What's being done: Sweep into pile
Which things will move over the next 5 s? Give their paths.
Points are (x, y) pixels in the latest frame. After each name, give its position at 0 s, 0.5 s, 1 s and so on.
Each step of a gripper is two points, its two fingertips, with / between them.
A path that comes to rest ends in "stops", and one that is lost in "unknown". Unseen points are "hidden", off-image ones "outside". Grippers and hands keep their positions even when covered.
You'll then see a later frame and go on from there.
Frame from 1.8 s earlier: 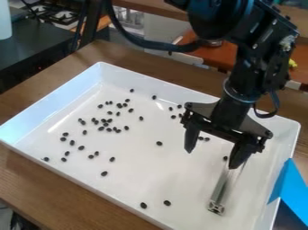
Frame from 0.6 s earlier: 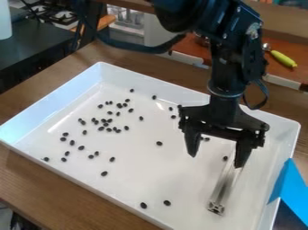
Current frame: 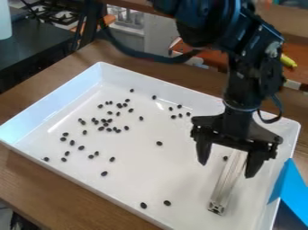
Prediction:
silver metal bar: (230, 173) (230, 173) (227, 172) (199, 167) (176, 160) (135, 147) (104, 133) (107, 126) (111, 118) (155, 129) (198, 141)
black beans: (115, 131) (115, 131) (115, 131) (115, 131) (115, 131) (112, 130) (106, 129) (99, 127) (91, 125) stops
black robot gripper: (203, 165)/(248, 178) (208, 172)/(243, 183) (216, 175)/(236, 181) (188, 168)/(208, 174) (165, 161)/(183, 167) (124, 147)/(142, 153) (93, 133)/(110, 138) (97, 126)/(114, 130) (102, 120)/(118, 122) (145, 132)/(162, 135) (187, 144)/(206, 147)

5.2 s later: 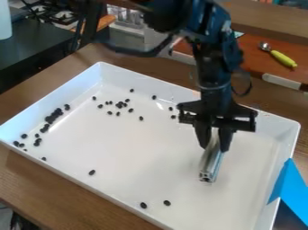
silver metal bar: (216, 145) (204, 138) (193, 130) (179, 122) (155, 111) (131, 102) (108, 106) (85, 109) (96, 119) (157, 146) (216, 202)
white tray: (161, 150) (162, 150) (163, 149) (163, 148) (164, 147) (164, 148) (159, 153) (154, 158) (151, 161) stops
black beans: (91, 125) (91, 123) (91, 122) (90, 120) (85, 118) (78, 117) (67, 124) (56, 131) (49, 135) stops
black robot gripper: (204, 148)/(224, 152) (193, 141)/(212, 144) (182, 133)/(199, 135) (168, 124)/(185, 126) (144, 112)/(160, 113) (121, 103)/(135, 104) (96, 108)/(112, 108) (72, 112)/(89, 112) (83, 123)/(101, 123) (147, 149)/(165, 149) (204, 198)/(229, 203)

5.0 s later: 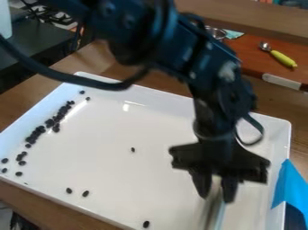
silver metal bar: (216, 202) (216, 211) (162, 201) (125, 189) (158, 171) (196, 181) (165, 199) (134, 199) (115, 188) (84, 168) (44, 152)
white tray: (151, 161) (150, 162) (146, 167) (143, 170) (142, 170) (142, 170) (142, 170) (143, 169) (146, 167) (149, 163) (149, 163)
black beans: (48, 134) (47, 135) (43, 141) (39, 146) (38, 147) (38, 147) (38, 147) (38, 145) (40, 142) (40, 138) (38, 136)
black robot gripper: (204, 198)/(229, 203) (205, 210)/(229, 216) (149, 199)/(171, 206) (111, 187)/(132, 194) (144, 169)/(166, 175) (183, 181)/(207, 187) (153, 197)/(175, 204) (121, 196)/(141, 203) (101, 185)/(120, 192) (70, 163)/(88, 169) (30, 148)/(48, 154)

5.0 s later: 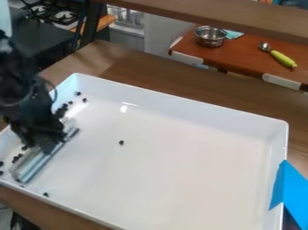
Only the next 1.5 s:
silver metal bar: (44, 152) (37, 149) (95, 136) (128, 142)
black robot gripper: (30, 148)/(48, 154) (20, 145)/(37, 151) (83, 135)/(100, 138) (117, 143)/(135, 145)

